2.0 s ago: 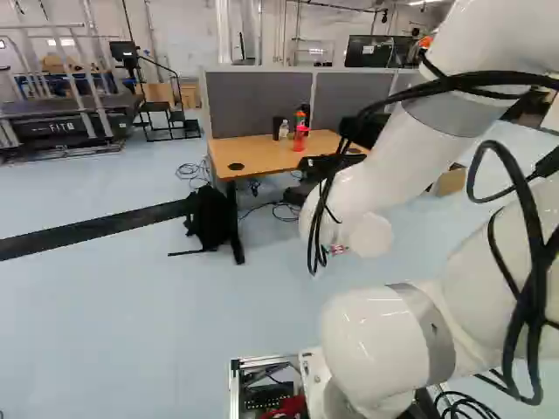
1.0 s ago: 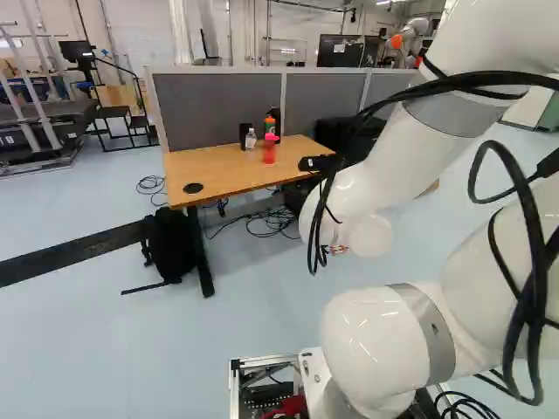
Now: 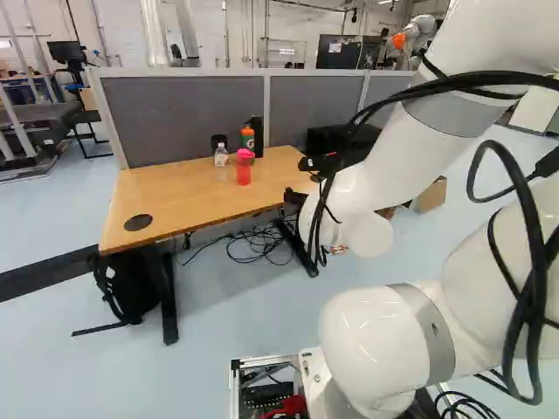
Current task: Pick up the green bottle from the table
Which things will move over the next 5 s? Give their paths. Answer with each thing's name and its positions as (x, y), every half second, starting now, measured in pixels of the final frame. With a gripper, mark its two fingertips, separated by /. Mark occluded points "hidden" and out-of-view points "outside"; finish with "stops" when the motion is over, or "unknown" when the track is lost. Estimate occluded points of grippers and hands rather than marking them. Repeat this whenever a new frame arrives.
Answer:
green bottle with orange cap: (247, 145) (245, 152) (253, 158) (261, 162) stops
robot's right gripper: (291, 193)/(328, 192) (291, 193)/(328, 192) (291, 193)/(328, 192) (291, 192)/(328, 191) (294, 185)/(329, 184) (293, 178)/(327, 177) (287, 173)/(319, 170) (277, 172)/(305, 164) (272, 171)/(298, 161) (266, 173)/(288, 158) (260, 175)/(280, 163)

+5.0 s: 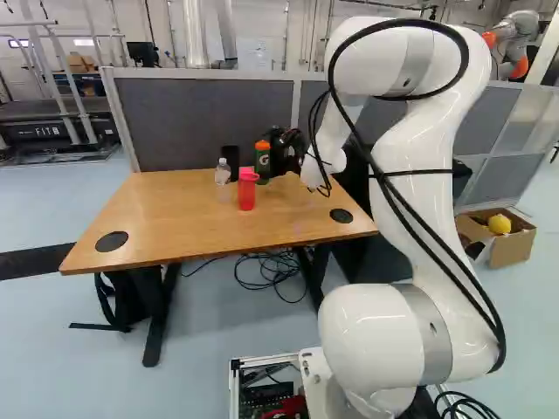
green bottle with orange cap: (262, 162) (262, 162) (262, 162) (261, 162) (263, 161) (270, 157) (279, 152) (289, 146) (293, 145) stops
robot's right gripper: (260, 175)/(280, 163) (256, 179)/(275, 168) (252, 176)/(271, 165) (255, 173)/(263, 168) (256, 172)/(265, 167) (263, 169)/(273, 164) (271, 165)/(281, 160) (279, 157)/(291, 154) (283, 157)/(296, 154) stops

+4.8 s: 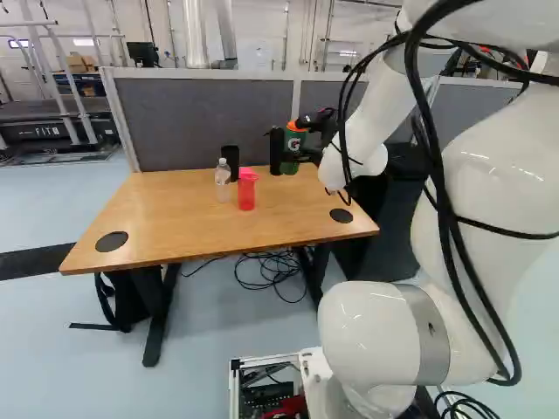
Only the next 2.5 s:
green bottle with orange cap: (293, 148) (293, 151) (298, 160) (302, 169) (307, 177) (309, 181)
robot's right gripper: (282, 158)/(296, 156) (283, 162)/(297, 160) (286, 169)/(301, 168) (291, 179)/(307, 178) (297, 187)/(313, 186) (299, 191)/(316, 191)

